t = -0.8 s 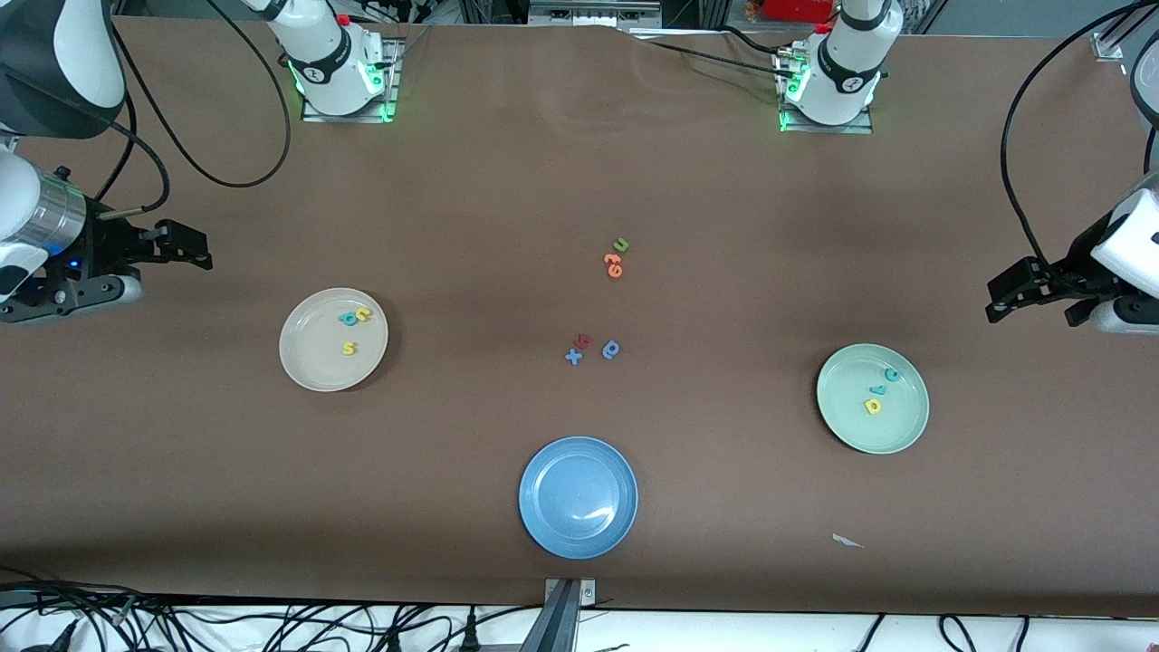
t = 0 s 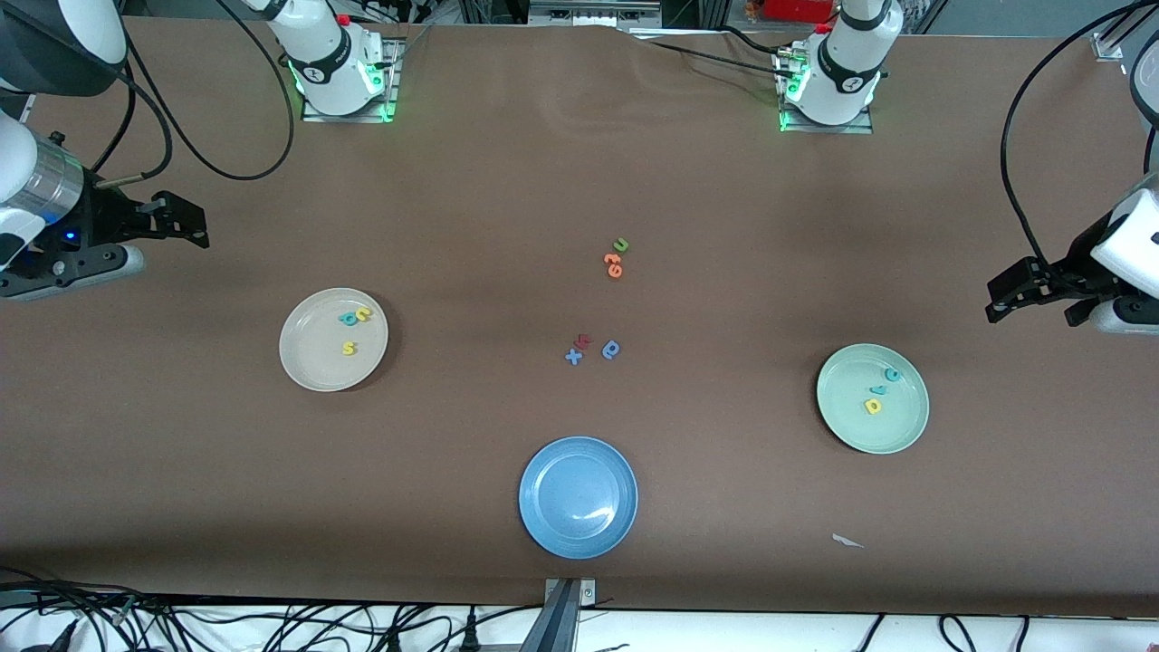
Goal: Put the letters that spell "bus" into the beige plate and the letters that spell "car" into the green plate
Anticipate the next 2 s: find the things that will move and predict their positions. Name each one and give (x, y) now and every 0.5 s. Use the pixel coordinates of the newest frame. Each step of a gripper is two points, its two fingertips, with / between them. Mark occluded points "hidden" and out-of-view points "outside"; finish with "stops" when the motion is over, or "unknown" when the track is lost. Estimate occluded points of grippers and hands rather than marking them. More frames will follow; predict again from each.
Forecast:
robot's right gripper: (134, 259)/(203, 242) (123, 254)/(192, 237) (111, 255)/(182, 239) (90, 255)/(165, 240) (88, 251)/(161, 237)

